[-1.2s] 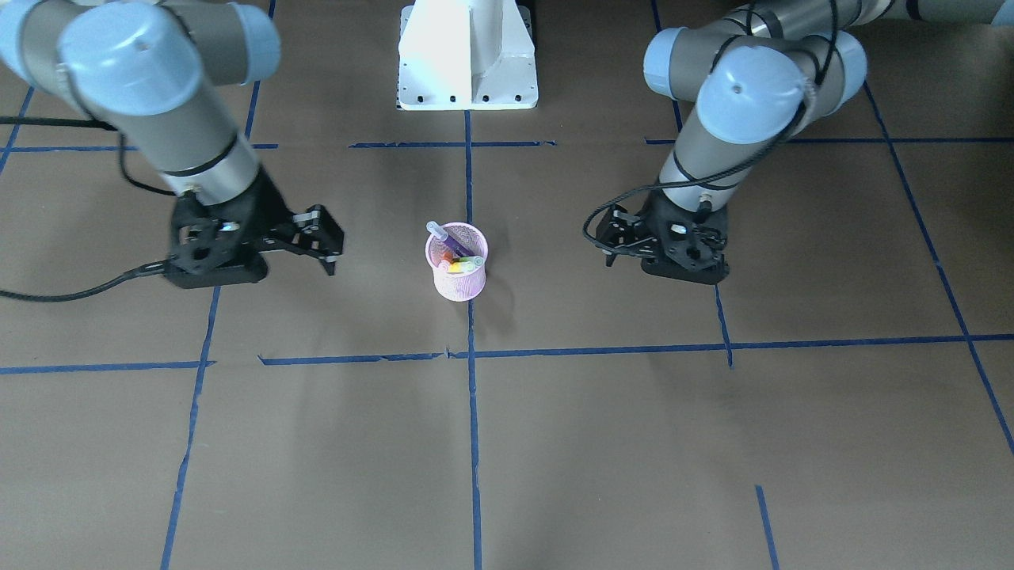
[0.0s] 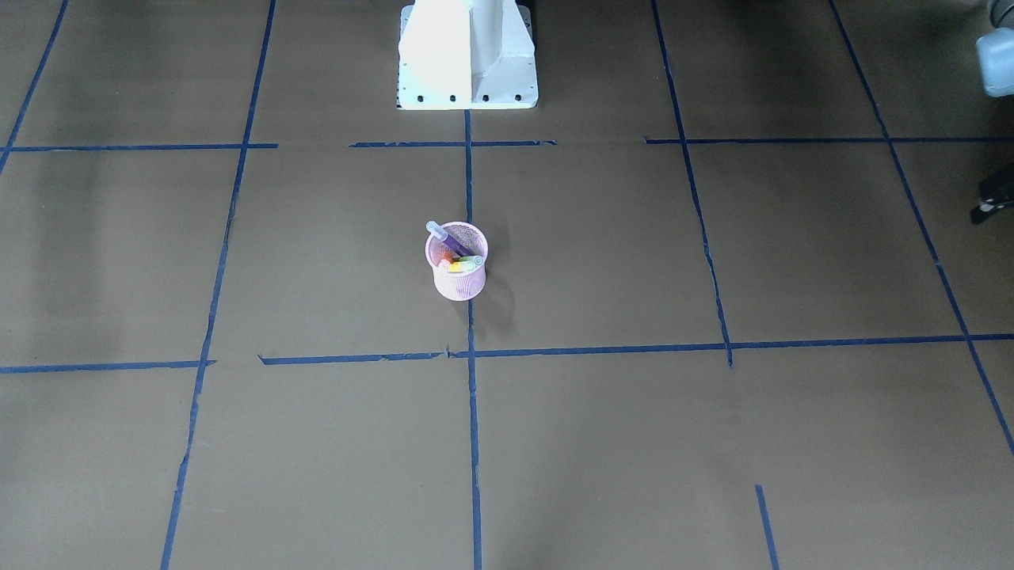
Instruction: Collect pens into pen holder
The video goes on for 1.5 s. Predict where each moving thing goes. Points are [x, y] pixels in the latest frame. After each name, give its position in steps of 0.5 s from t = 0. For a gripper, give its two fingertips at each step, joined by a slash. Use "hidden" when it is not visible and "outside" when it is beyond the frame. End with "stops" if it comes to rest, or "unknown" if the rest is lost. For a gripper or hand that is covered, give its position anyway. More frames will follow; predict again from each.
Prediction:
robot's left gripper: outside/[978, 219] outside outside outside

